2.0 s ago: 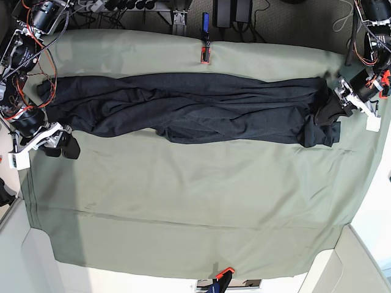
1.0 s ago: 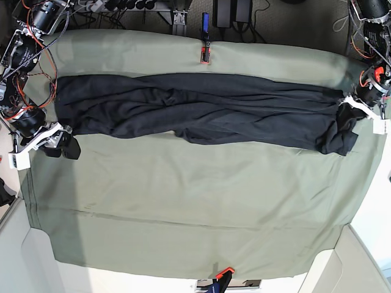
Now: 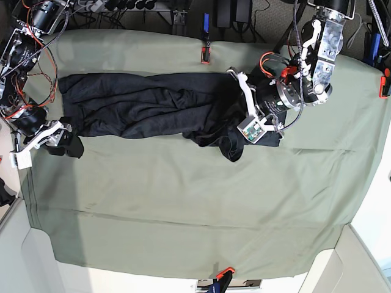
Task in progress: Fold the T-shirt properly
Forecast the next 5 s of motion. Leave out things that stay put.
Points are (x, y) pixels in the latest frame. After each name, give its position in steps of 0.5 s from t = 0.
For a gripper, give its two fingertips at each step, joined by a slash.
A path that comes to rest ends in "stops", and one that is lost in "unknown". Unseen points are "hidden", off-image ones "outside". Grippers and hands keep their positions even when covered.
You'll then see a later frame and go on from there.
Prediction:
black T-shirt: (175, 109) (174, 108) (173, 108) (172, 109) (171, 109) (169, 110) (169, 110) (186, 112) (201, 112) (207, 110) (207, 110)
robot's left gripper: (215, 120)/(213, 117) (200, 113)/(185, 95) (182, 108)/(169, 88) (187, 119)/(173, 98) (181, 114)/(168, 91) (157, 87)/(146, 58) (124, 50)/(120, 19) (192, 125)/(187, 117) (287, 134)/(280, 129) (296, 132)/(290, 128) (294, 134)/(287, 129)
robot's right gripper: (75, 156)/(60, 153) (51, 128)/(36, 126) (82, 115)/(68, 113) (96, 114)/(88, 113) (66, 129)/(65, 129) (67, 128)/(66, 127) (68, 128)/(67, 128) (83, 145)/(82, 145) (219, 144)/(218, 145) (275, 90)/(259, 108) (282, 116)/(265, 138)

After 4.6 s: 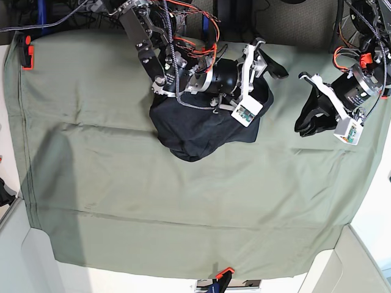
black T-shirt: (208, 110) (207, 109) (207, 109) (206, 110) (207, 116) (220, 122) (232, 123) (237, 123) stops
robot's left gripper: (296, 132)/(289, 128) (293, 133)/(287, 129) (216, 64)/(216, 63) (225, 81)/(224, 80) (255, 136)/(254, 136) (230, 142)/(229, 141) (238, 143)/(237, 142) (271, 153)/(264, 141) (273, 148)/(265, 126) (271, 153)/(262, 129) (283, 146)/(274, 122)
robot's right gripper: (279, 84)/(263, 103) (276, 133)/(257, 155) (163, 206)/(162, 206) (182, 185)/(182, 185) (173, 159)/(173, 159) (174, 145)/(174, 145) (208, 120)/(208, 120) (195, 135)/(195, 135) (191, 170)/(191, 170) (244, 158)/(244, 158) (227, 158)/(227, 158)

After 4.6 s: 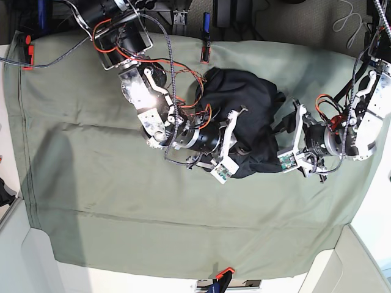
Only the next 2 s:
robot's left gripper: (277, 153)/(268, 129) (282, 146)/(273, 122) (287, 126)/(285, 120) (303, 58)/(302, 56) outside
robot's right gripper: (242, 157)/(242, 157) (228, 161)/(228, 161) (199, 180)/(199, 180) (89, 98)/(89, 98) (82, 2)/(82, 2)

